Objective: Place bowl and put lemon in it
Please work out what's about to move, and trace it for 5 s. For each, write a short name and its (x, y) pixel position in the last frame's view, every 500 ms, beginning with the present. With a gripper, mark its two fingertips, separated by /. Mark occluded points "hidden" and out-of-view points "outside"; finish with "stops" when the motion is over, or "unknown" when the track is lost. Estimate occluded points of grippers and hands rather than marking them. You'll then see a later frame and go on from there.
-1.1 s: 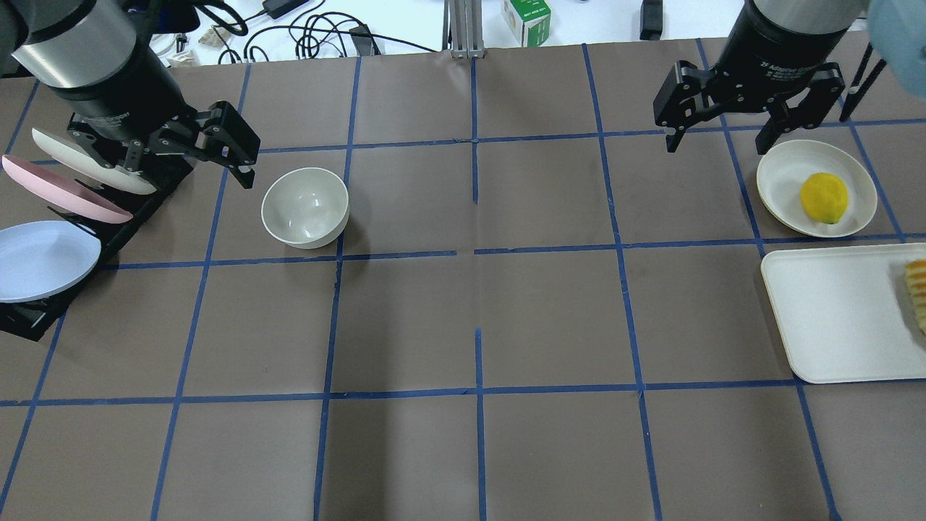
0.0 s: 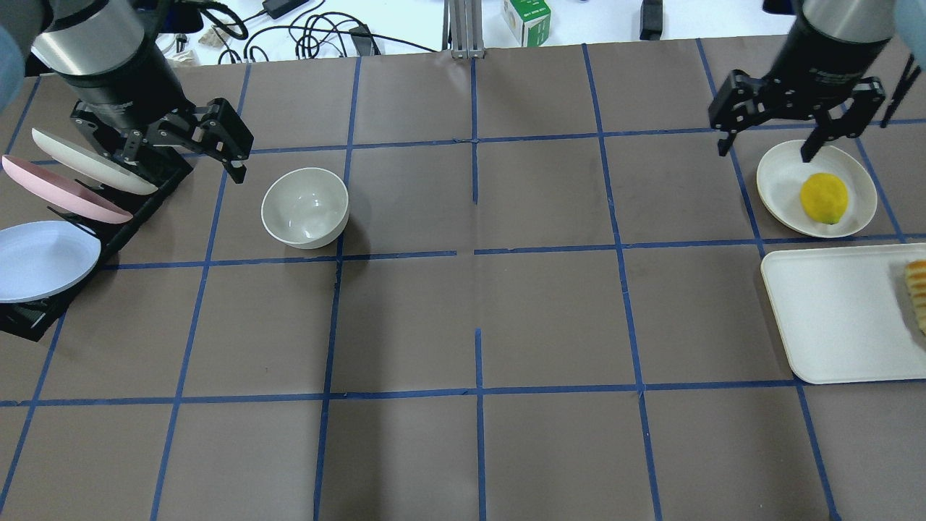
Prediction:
white bowl: (305, 207) (305, 207) (305, 207) (305, 207) (305, 207) (306, 206) (317, 201) (369, 195) (434, 215) (476, 236) (469, 242)
yellow lemon: (823, 197) (823, 197) (823, 197) (823, 197) (823, 197) (826, 196) (837, 191) (827, 169) (758, 164) (676, 163) (621, 166)
robot's left gripper: (163, 176)/(239, 177) (209, 164)/(266, 162) (239, 185)/(288, 185) (251, 207)/(296, 204) (259, 214)/(297, 211) (279, 217)/(280, 217) (281, 205)/(281, 205) (351, 210)/(351, 210) (429, 241)/(429, 241) (437, 249)/(437, 249) (423, 245)/(436, 242)
robot's right gripper: (723, 152)/(799, 158) (834, 158)/(903, 160) (834, 157)/(894, 153) (810, 174)/(862, 168) (798, 190)/(846, 183) (799, 198)/(834, 193) (819, 184)/(853, 180) (787, 163)/(826, 161) (706, 160)/(746, 159) (647, 162)/(686, 163) (600, 164)/(638, 164)

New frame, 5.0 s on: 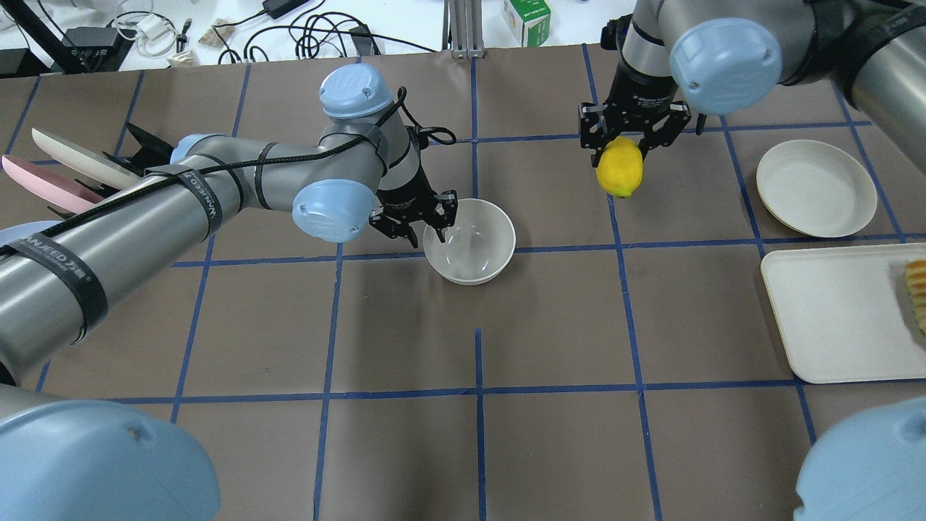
yellow lemon: (619, 166) (571, 174) (510, 195) (477, 218) (472, 235) (469, 243) stops
robot's left gripper: (422, 244)/(437, 241) (354, 210)/(405, 195) (258, 209)/(318, 203) (205, 192)/(277, 190) (202, 187)/(275, 186) (189, 182)/(264, 182) (184, 174)/(259, 170) (185, 176)/(260, 173) (178, 175)/(254, 174) (180, 168)/(256, 164) (182, 166)/(258, 162)
robot's right gripper: (598, 164)/(637, 164) (550, 170)/(588, 169) (489, 189)/(526, 191) (457, 214)/(492, 216) (458, 227)/(491, 229) (454, 237)/(487, 239) (453, 240)/(493, 243) (453, 206)/(508, 211) (556, 149)/(619, 157) (655, 126)/(729, 142) (631, 164)/(709, 176)

